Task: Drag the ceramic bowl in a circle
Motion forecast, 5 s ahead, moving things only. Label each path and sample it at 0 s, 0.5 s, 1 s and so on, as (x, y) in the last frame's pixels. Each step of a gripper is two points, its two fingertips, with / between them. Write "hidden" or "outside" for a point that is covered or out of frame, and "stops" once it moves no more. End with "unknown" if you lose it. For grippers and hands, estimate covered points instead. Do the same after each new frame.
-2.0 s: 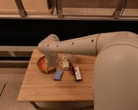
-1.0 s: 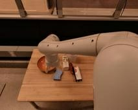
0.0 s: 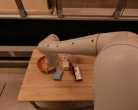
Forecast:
orange-brown ceramic bowl: (47, 64) (47, 64) (47, 64) (47, 64) (47, 64) (47, 64) (47, 64) (47, 64) (47, 64) (46, 64) (54, 66)
blue sponge: (58, 75) (58, 75) (58, 75) (58, 75) (58, 75) (58, 75) (58, 75) (58, 75) (58, 75) (58, 75) (63, 77)
robot's right gripper: (48, 72)/(61, 71) (48, 66)/(60, 62) (46, 60)/(58, 54) (54, 60)/(66, 56) (53, 58)/(63, 54) (54, 59)/(64, 55) (56, 59)/(66, 56) (51, 64)/(61, 60) (51, 65)/(58, 63) (55, 64)/(56, 63) (61, 61)/(62, 61)

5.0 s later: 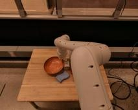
orange-brown ceramic bowl: (54, 66) (52, 63) (44, 64) (47, 64) (51, 65) (49, 64) (43, 63) (44, 64) (51, 66) (53, 65) (48, 64)
robot's right gripper: (61, 61)/(62, 61) (58, 59)/(59, 59) (51, 60)/(52, 60) (52, 62)/(52, 62) (60, 62)/(60, 62) (58, 58)/(58, 58) (50, 58)/(51, 58) (49, 61)/(50, 60) (59, 63)/(60, 63) (61, 60)/(62, 60) (54, 59)/(55, 59)

